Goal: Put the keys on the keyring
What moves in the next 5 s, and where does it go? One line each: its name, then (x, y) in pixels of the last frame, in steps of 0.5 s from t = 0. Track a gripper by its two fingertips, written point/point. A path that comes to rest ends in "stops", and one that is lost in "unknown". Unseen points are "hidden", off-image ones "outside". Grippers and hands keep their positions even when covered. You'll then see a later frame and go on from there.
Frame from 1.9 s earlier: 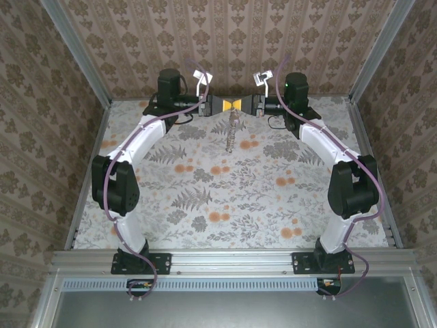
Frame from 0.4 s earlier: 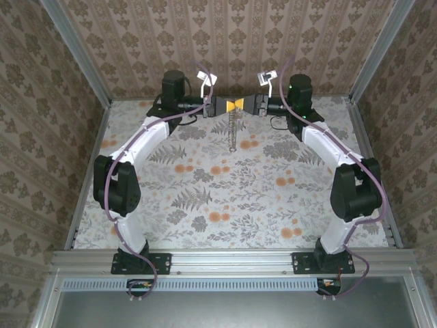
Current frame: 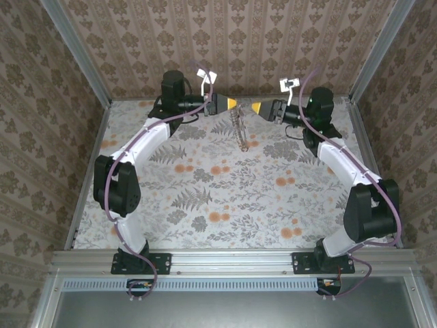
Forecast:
metal plate with keyrings: (239, 130) (241, 128) (236, 129) (235, 129) (233, 128) (229, 127) (233, 126) (234, 125) stops
key with purple tag: (242, 118) (244, 116) (244, 116) (241, 116) (238, 115) (237, 115) (242, 116) (240, 113) (239, 110) stops
robot's left gripper: (236, 103)/(236, 103) (238, 102)/(238, 102) (242, 104)/(242, 104) (242, 101)/(242, 101) (240, 101)/(240, 101) (239, 100)/(239, 100) (237, 97)/(237, 97) (234, 97)/(234, 97) stops
robot's right gripper: (252, 105)/(255, 105) (246, 116)/(250, 115) (241, 115)/(243, 114) (242, 119)/(243, 118) (236, 122)/(236, 122) (231, 122)/(232, 122) (250, 123)/(254, 121) (248, 97)/(251, 99) (240, 90)/(242, 92) (238, 90)/(239, 92) (236, 90)/(237, 91)

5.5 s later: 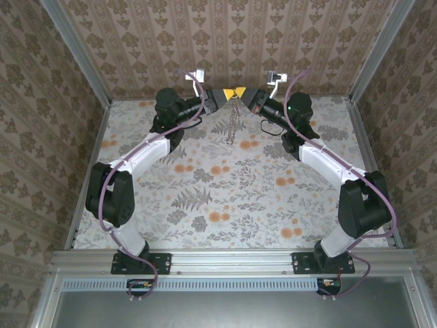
metal plate with keyrings: (233, 122) (236, 122) (235, 122) (232, 129) (235, 130) (235, 132) (233, 132) (232, 133) (235, 132) (234, 129) (239, 126)
key with purple tag: (238, 108) (238, 109) (238, 112) (237, 118) (238, 119) (238, 120) (237, 120) (238, 120) (241, 118) (243, 119) (249, 118)
robot's left gripper: (233, 93)/(233, 93) (219, 92)/(222, 92) (217, 91)/(219, 94) (224, 101)/(225, 103) (229, 104)/(230, 105) (232, 107)/(232, 108) (234, 108)/(234, 109) (234, 108)/(234, 108) (234, 104)/(234, 104) (237, 101)/(237, 101) (242, 101)/(242, 101)
robot's right gripper: (236, 90)/(237, 90) (240, 90)/(240, 90) (238, 98)/(238, 98) (237, 104)/(237, 103) (236, 103)/(236, 103) (236, 103)/(236, 103) (234, 104)/(235, 104) (234, 104)/(235, 104) (242, 103)/(244, 102) (250, 118)/(254, 117) (246, 119)/(251, 117)

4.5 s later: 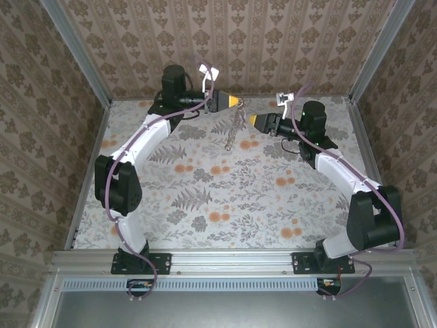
key with purple tag: (243, 119) (249, 118) (248, 118) (243, 118) (238, 119) (242, 115) (243, 113) (244, 113) (244, 113) (244, 112) (247, 110)
robot's left gripper: (238, 101)/(238, 101) (242, 101)/(242, 101) (243, 101)/(243, 101) (242, 101)/(242, 101) (241, 101)/(241, 101) (240, 99)/(240, 99) (240, 95)/(240, 95) (241, 96)/(241, 96) (241, 96)/(241, 96) (241, 95)/(241, 95) (227, 92)/(229, 93)
robot's right gripper: (250, 118)/(254, 117) (246, 119)/(251, 117) (245, 113)/(247, 112) (242, 116)/(242, 116) (237, 114)/(237, 114) (237, 118)/(239, 117) (255, 111)/(259, 110) (251, 96)/(253, 98) (245, 94)/(247, 95) (245, 94)/(245, 94) (246, 91)/(246, 91)

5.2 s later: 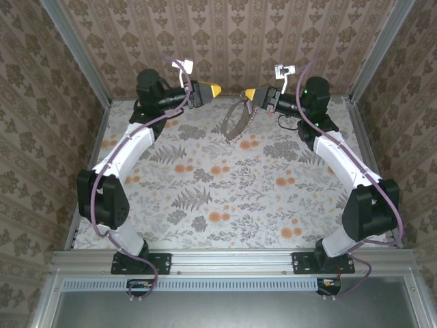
metal plate with keyrings: (238, 122) (236, 128) (239, 128) (238, 132) (234, 131) (234, 130) (234, 130) (234, 131) (235, 131) (237, 130) (239, 130)
key with purple tag: (250, 108) (242, 115) (242, 116) stops
robot's left gripper: (218, 87)/(221, 89) (223, 91)/(223, 93) (231, 100)/(232, 101) (234, 100)/(234, 102) (235, 102)/(236, 103) (237, 103)/(237, 104) (237, 103)/(237, 104) (237, 104)/(237, 104) (237, 107)/(237, 107) (238, 104)/(238, 104) (237, 101)/(237, 101)
robot's right gripper: (247, 92)/(247, 92) (242, 99)/(242, 99) (241, 101)/(241, 101) (240, 102)/(240, 102) (239, 102)/(239, 102) (239, 102)/(239, 102) (239, 102)/(239, 102) (239, 103)/(239, 103) (239, 101)/(240, 101) (253, 108)/(257, 108) (248, 119)/(254, 118)

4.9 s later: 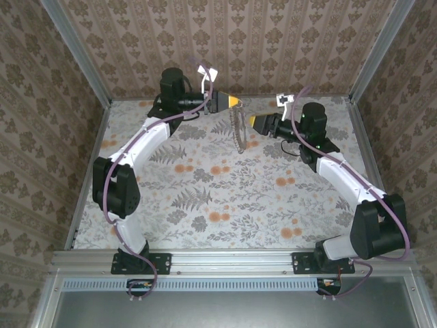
key with purple tag: (243, 119) (246, 119) (247, 117) (248, 117) (247, 117) (245, 116) (246, 115) (248, 114) (250, 113) (248, 112) (246, 110)
robot's right gripper: (250, 118)/(256, 117) (241, 116)/(247, 113) (241, 119)/(246, 117) (244, 119)/(244, 119) (238, 123)/(238, 123) (235, 124)/(235, 123) (239, 125)/(239, 125) (242, 122)/(242, 121) (247, 120)/(247, 119) (245, 116)/(245, 116) (244, 113)/(244, 113)

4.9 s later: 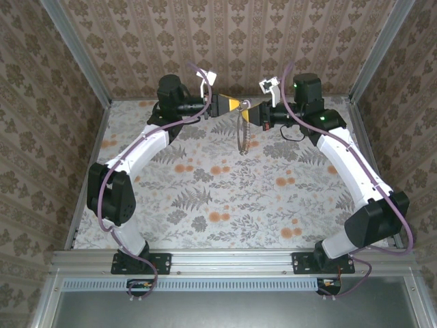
metal plate with keyrings: (243, 133) (239, 131) (236, 135) (234, 120) (233, 126) (231, 133) (232, 142) (233, 152) (234, 160) stops
key with purple tag: (247, 110) (246, 110) (245, 112) (238, 105) (235, 120) (235, 137) (236, 154) (237, 171) (238, 184) stops
robot's left gripper: (238, 103)/(238, 103) (236, 102)/(236, 103) (217, 96)/(220, 98) (200, 98)/(207, 99) (197, 100)/(205, 99) (201, 102)/(209, 102) (204, 102)/(212, 102) (204, 105)/(212, 105) (205, 106)/(212, 106) (192, 109)/(205, 111) (120, 132)/(147, 129)
robot's right gripper: (243, 113)/(244, 113) (243, 114)/(244, 114) (243, 117)/(244, 117) (237, 109)/(237, 109) (234, 119)/(234, 119) (234, 140)/(234, 140) (230, 160)/(230, 160) (233, 172)/(233, 172) (240, 182)/(246, 182) (257, 156)/(273, 155) (293, 136)/(318, 140)

